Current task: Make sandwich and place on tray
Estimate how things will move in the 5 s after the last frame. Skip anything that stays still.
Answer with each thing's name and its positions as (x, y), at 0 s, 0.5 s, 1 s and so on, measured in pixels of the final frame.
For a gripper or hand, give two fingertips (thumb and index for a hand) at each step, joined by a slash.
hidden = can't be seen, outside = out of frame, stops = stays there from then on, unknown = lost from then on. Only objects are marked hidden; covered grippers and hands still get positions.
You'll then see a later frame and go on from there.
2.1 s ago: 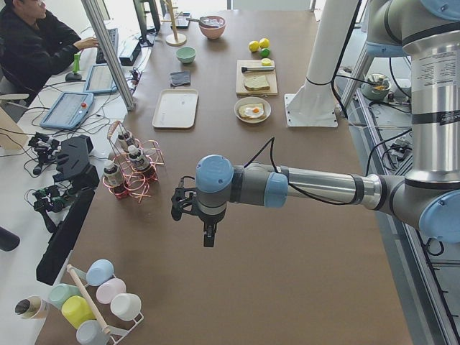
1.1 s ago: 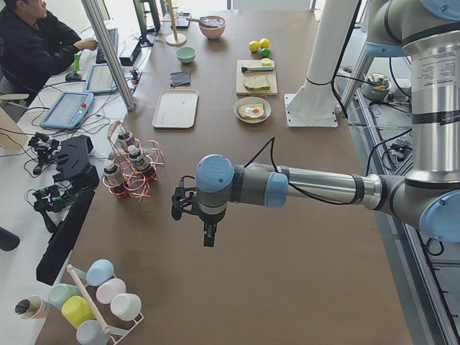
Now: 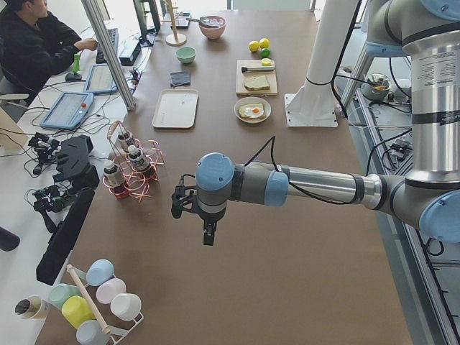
robot's left gripper: (209, 240)/(212, 214) (211, 242)/(214, 216) (214, 245)/(217, 218) (215, 245)/(218, 219) (216, 245)/(220, 219) (217, 246)/(221, 219) (215, 243)/(219, 217) (209, 229)/(214, 204) (209, 196)/(212, 174) (219, 160)/(222, 138) (225, 142)/(226, 120)
robot's right gripper: (232, 2)/outside (232, 2)/outside (231, 2)/outside (231, 2)/outside (231, 2)/outside (231, 2)/outside (231, 1)/outside (227, 5)/outside (222, 9)/(219, 6) (220, 21)/(219, 19) (222, 30)/(222, 29)

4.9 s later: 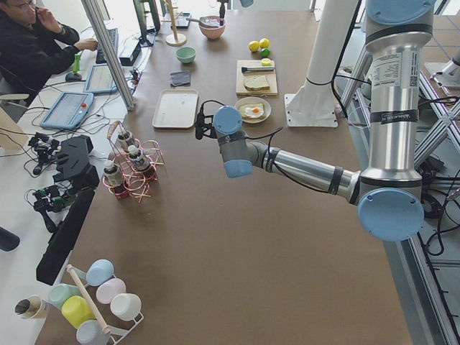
hand on the left: (39, 17)/(36, 8) (45, 19)/(47, 13) (49, 21)/(52, 15) (48, 20)/(51, 14) (48, 20)/(49, 13) (46, 16)/(45, 9) (44, 11)/(41, 3) stops
robot's left gripper: (223, 147)/(225, 125) (228, 130)/(228, 108) (240, 117)/(238, 96) (243, 113)/(240, 92) stops
robot's right gripper: (222, 28)/(221, 27) (223, 35)/(224, 34) (231, 44)/(231, 44) (245, 60)/(243, 60) (253, 72)/(251, 70) (257, 77)/(255, 75) (257, 79)/(255, 77) (256, 81)/(255, 79) (255, 79)/(254, 79) (253, 75)/(253, 75) (250, 80)/(250, 80)

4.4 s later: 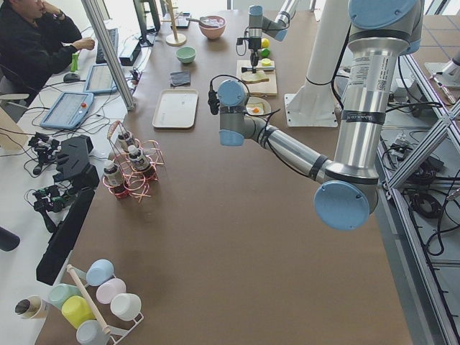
plain bread slice: (254, 77) (253, 81) (252, 84) (252, 89) (254, 96) (254, 101) (254, 105) stops
robot's left gripper: (242, 115)/(240, 94) (243, 115)/(240, 95) (245, 117)/(242, 97) (245, 123)/(243, 102) (245, 125)/(243, 105) (244, 125)/(243, 105) (244, 125)/(243, 105) (245, 125)/(243, 105) (245, 128)/(244, 108) (247, 138)/(247, 119) (250, 142)/(252, 125)
robot's right gripper: (254, 75)/(253, 75) (251, 79)/(251, 79) (249, 82)/(248, 82) (249, 85)/(249, 85) (251, 94)/(251, 93) (253, 101)/(252, 101) (253, 103)/(252, 102) (251, 94)/(250, 91) (247, 70)/(246, 70) (240, 54)/(239, 56) (236, 46)/(235, 48)

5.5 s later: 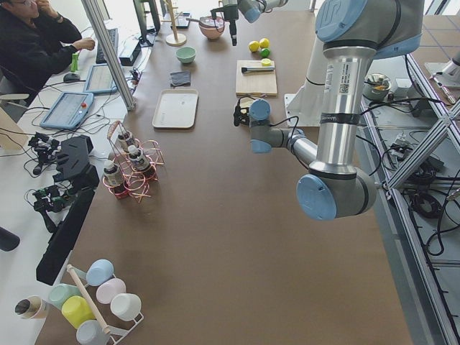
plain bread slice: (253, 108) (253, 108) (253, 108) (254, 107) (255, 106) (255, 103) (253, 100) (251, 96) (229, 90) (209, 91) (189, 94)
round plate with egg on toast: (252, 110) (252, 110) (252, 110) (253, 110) (255, 109) (254, 106) (252, 103) (250, 100) (228, 93) (208, 94) (189, 97)
robot's left gripper: (254, 132)/(255, 118) (253, 119)/(253, 108) (253, 122)/(253, 115) (256, 125)/(256, 119) (257, 127)/(257, 122) (257, 123)/(257, 123) (257, 121)/(257, 120) (249, 112)/(249, 111) (233, 105)/(233, 104) (223, 105)/(223, 104) (204, 107)/(204, 107)
robot's right gripper: (235, 46)/(234, 48) (234, 47)/(233, 49) (233, 49)/(233, 50) (233, 49)/(233, 50) (233, 49)/(233, 50) (232, 49)/(232, 51) (232, 50)/(231, 51) (233, 48)/(232, 50) (231, 47)/(231, 49) (224, 44)/(224, 46) (218, 41)/(219, 43)

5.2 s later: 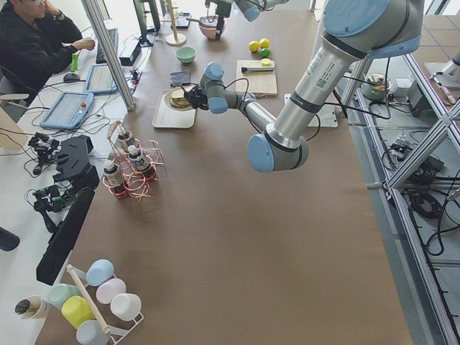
plain bread slice: (183, 96) (176, 99) (174, 101) stops
round plate with egg on toast: (182, 98) (176, 102) (173, 105) stops
robot's left gripper: (198, 109)/(197, 108) (188, 112)/(188, 112) (188, 115)/(187, 115) (191, 117)/(185, 109) (196, 119)/(185, 106) (204, 120)/(193, 107) (210, 118)/(200, 105) (212, 129)/(203, 115) (195, 150)/(192, 135) (175, 189)/(180, 170) (189, 222)/(195, 198)
robot's right gripper: (217, 40)/(218, 42) (214, 40)/(215, 42) (213, 41)/(214, 42) (212, 40)/(213, 42) (212, 40)/(213, 42) (213, 40)/(214, 41) (213, 39)/(214, 40) (211, 33)/(210, 31) (210, 19)/(208, 12) (214, 6)/outside (219, 1)/outside

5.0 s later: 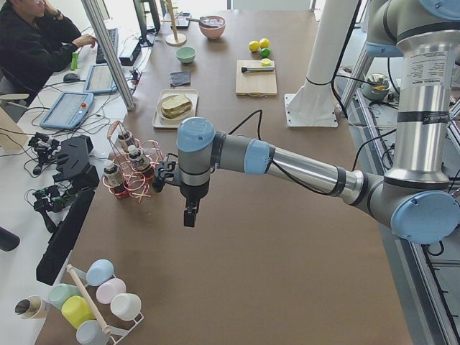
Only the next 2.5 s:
robot's left gripper: (190, 223)/(196, 199) (208, 250)/(212, 223) (216, 258)/(220, 230) stops

